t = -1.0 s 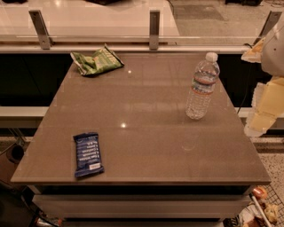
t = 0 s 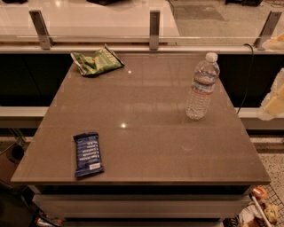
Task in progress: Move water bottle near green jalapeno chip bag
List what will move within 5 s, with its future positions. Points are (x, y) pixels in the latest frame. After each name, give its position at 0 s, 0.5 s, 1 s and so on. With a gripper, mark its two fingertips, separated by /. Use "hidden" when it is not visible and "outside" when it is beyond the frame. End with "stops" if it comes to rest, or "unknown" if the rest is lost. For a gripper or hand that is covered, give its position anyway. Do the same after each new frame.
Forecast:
robot gripper with yellow fingers: (263, 116)/(264, 45) (252, 113)/(260, 50) (241, 109)/(257, 54) (229, 106)/(249, 58) (217, 104)/(233, 60) (210, 102)/(225, 61) (202, 101)/(217, 60) (194, 96)/(208, 61) (187, 85)/(196, 65) (186, 83)/(194, 66) (185, 80)/(191, 67)

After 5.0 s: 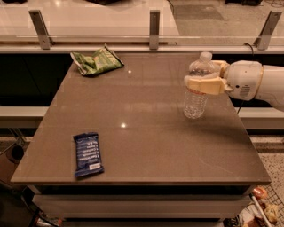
clear plastic water bottle: (198, 86) (200, 69) (201, 49) (194, 36) (186, 27) (173, 29) (166, 33) (152, 40) (140, 45) (132, 46) (126, 49)
robot gripper with yellow fingers: (185, 80)/(191, 67) (186, 63)/(193, 50) (187, 42)/(193, 30) (179, 29)/(186, 18) (172, 20)/(178, 10) (159, 23)/(166, 13) (152, 25)/(159, 16) (140, 32)/(146, 23) (128, 37)/(134, 28) (120, 38)/(127, 29) (114, 41)/(120, 33)

